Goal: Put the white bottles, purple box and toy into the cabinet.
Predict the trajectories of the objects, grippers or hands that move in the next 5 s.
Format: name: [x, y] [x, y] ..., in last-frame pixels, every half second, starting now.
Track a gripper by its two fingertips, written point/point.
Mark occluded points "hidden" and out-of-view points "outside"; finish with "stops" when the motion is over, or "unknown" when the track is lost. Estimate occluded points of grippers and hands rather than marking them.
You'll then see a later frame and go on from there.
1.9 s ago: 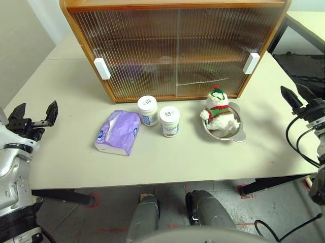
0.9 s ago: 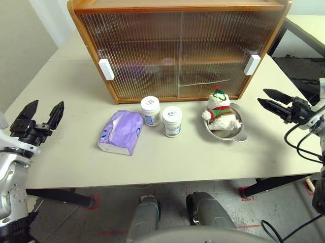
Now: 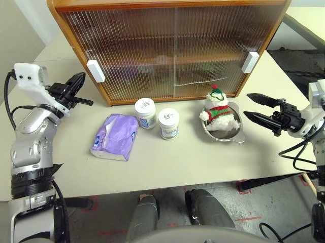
ribbed glass sliding door: [129, 53] [136, 52] [142, 50] [145, 50] [147, 50] [161, 50] [174, 51] [182, 51] [190, 51] [186, 52] [186, 51]
purple tissue pack: [115, 137] [120, 135] [124, 133] [126, 132] [128, 131] [126, 132] [121, 133] [119, 135] [117, 136] [113, 138] [114, 137]
white bottle with blue label: [146, 113] [151, 112] [156, 111] [157, 110] [159, 110] [156, 110] [152, 111] [150, 111] [147, 112] [144, 113] [144, 113]
white bottle with blue label: [169, 124] [173, 123] [178, 122] [180, 122] [181, 122] [178, 122] [174, 121] [172, 121] [169, 121] [166, 122] [166, 122]
left gripper: [83, 72]/[85, 73] [94, 72]/[96, 74] [102, 71]/[104, 72] [104, 71]/[106, 72] [107, 71]/[109, 73] [120, 71]/[122, 73] [134, 71]/[136, 72] [150, 72]/[152, 74] [167, 73]/[168, 75] [156, 76]/[158, 77] [149, 72]/[151, 73]
right gripper: [243, 112]/[246, 94] [239, 111]/[244, 94] [238, 111]/[242, 94] [237, 111]/[240, 93] [236, 110]/[239, 93] [235, 110]/[239, 93] [235, 111]/[239, 93] [234, 111]/[238, 92] stops

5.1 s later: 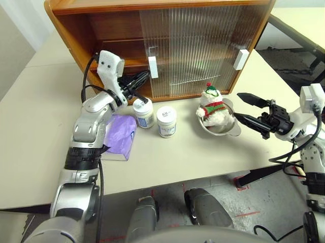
ribbed glass sliding door: [186, 51] [203, 50] [198, 50] [200, 50] [200, 49] [199, 50] [201, 51] [196, 52] [191, 52] [187, 52] [186, 52]
purple tissue pack: [114, 137] [115, 138] [112, 138] [112, 139] [112, 140] [108, 132] [113, 91] [126, 58] [120, 54] [114, 50] [112, 49]
white bottle with blue label: [144, 113] [145, 112] [142, 113] [142, 114] [143, 114] [141, 114] [144, 114] [141, 115] [138, 116] [135, 117] [135, 116]
white bottle with blue label: [167, 121] [168, 121] [165, 122] [166, 123] [166, 124] [165, 123] [166, 123] [163, 123] [161, 123] [158, 124] [158, 124]
left gripper: [148, 70]/[150, 72] [162, 68]/[165, 70] [122, 70]/[133, 76] [81, 112]/[100, 117] [100, 142]/[104, 142] [91, 128]/[93, 129] [95, 86]/[97, 88] [105, 53]/[109, 55] [98, 46]/[110, 46] [90, 39]/[111, 37] [84, 29]/[111, 35]
right gripper: [234, 113]/[237, 94] [234, 114]/[237, 94] [232, 113]/[235, 94] [229, 114]/[232, 94] stops

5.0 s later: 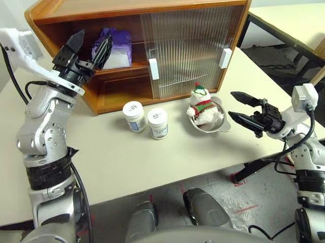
ribbed glass sliding door: [186, 52] [188, 51] [190, 46] [190, 48] [192, 49] stops
purple tissue pack: [112, 49] [114, 48] [116, 41] [119, 41] [119, 39] [121, 42] [123, 44] [122, 43] [119, 43] [120, 43] [122, 43]
white bottle with blue label: [135, 116] [136, 116] [137, 115] [137, 116] [138, 116] [139, 115] [139, 115] [138, 115] [137, 116] [138, 116] [141, 111]
left gripper: [84, 29]/[111, 35] [104, 54]/[106, 55] [106, 54]/[109, 56] [113, 53]/[115, 54] [112, 48]/[114, 49] [110, 76]/[117, 78] [104, 119]/[118, 121] [110, 126]/[125, 139] [130, 123]/[143, 137] [135, 120]/[149, 132] [137, 114]/[151, 123]

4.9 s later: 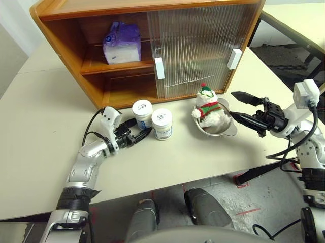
ribbed glass sliding door: [193, 51] [193, 50] [194, 50] [197, 50] [199, 49] stops
purple tissue pack: [122, 44] [123, 43] [123, 42] [126, 41] [129, 41] stops
white bottle with blue label: [144, 115] [132, 95] [132, 87] [133, 81] [135, 80] [139, 80] [139, 80] [140, 80] stops
white bottle with blue label: [162, 124] [162, 124] [163, 124] [165, 124] [167, 122] stops
left gripper: [139, 118]/[152, 128] [127, 100]/[144, 106] [126, 93]/[143, 97] [127, 88]/[144, 90] [129, 88]/[146, 90] [130, 88]/[149, 90] [129, 90]/[142, 92] [129, 91]/[133, 92] [127, 87]/[130, 88] [126, 84]/[129, 85] [131, 83]/[134, 84]
right gripper: [229, 112]/[231, 92] [227, 110]/[230, 91] [227, 110]/[229, 90] [227, 111]/[229, 91] [228, 110]/[230, 90] [228, 111]/[229, 90] [225, 111]/[227, 91] [223, 112]/[224, 93] stops

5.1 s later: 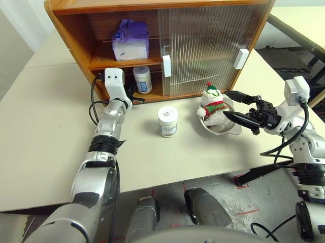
ribbed glass sliding door: [201, 50] [197, 49] [191, 49] [193, 50] [194, 49] [195, 50] [195, 51] [191, 51] [194, 51] stops
purple tissue pack: [131, 41] [127, 41] [122, 43] [124, 43] [123, 42] [125, 42] [125, 43] [122, 45] [125, 44] stops
white bottle with blue label: [143, 79] [153, 78] [151, 79] [152, 79] [152, 79] [153, 80] [153, 80] [151, 81] [153, 80] stops
white bottle with blue label: [168, 121] [166, 121] [162, 122] [164, 121] [163, 123] [164, 123] [164, 121] [157, 116] [129, 91] [131, 85] [130, 83]
left gripper: [133, 83]/[136, 84] [142, 83]/[145, 84] [139, 87]/[143, 89] [127, 108]/[144, 118] [144, 126]/[156, 142] [157, 125]/[170, 139] [158, 121]/[171, 133] [152, 117]/[166, 127] [124, 95]/[141, 99] [124, 91]/[141, 92] [124, 88]/[141, 89]

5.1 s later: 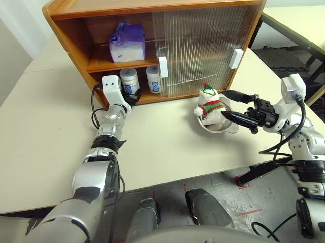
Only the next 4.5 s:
ribbed glass sliding door: [196, 51] [196, 51] [197, 51] [200, 51] [200, 51] [197, 51] [194, 51] [185, 52] [170, 53] [143, 56]
purple tissue pack: [127, 43] [128, 43] [128, 43] [131, 43] [131, 43] [129, 44] [126, 44] [120, 46] [117, 47] [120, 47]
white bottle with blue label: [155, 79] [155, 80] [155, 80] [158, 79] [157, 79] [156, 80] [153, 80] [148, 82] stops
white bottle with blue label: [130, 83] [130, 82] [131, 83] [134, 82] [134, 83] [132, 83] [129, 84] [124, 85] stops
left gripper: [124, 88]/[141, 89] [121, 91]/[142, 92] [126, 94]/[148, 96] [161, 89]/[169, 93] [182, 78]/[184, 79] [174, 73]/[176, 74] [167, 68]/[169, 70] [158, 69]/[161, 70] [145, 71]/[147, 72] [121, 73]/[124, 74]

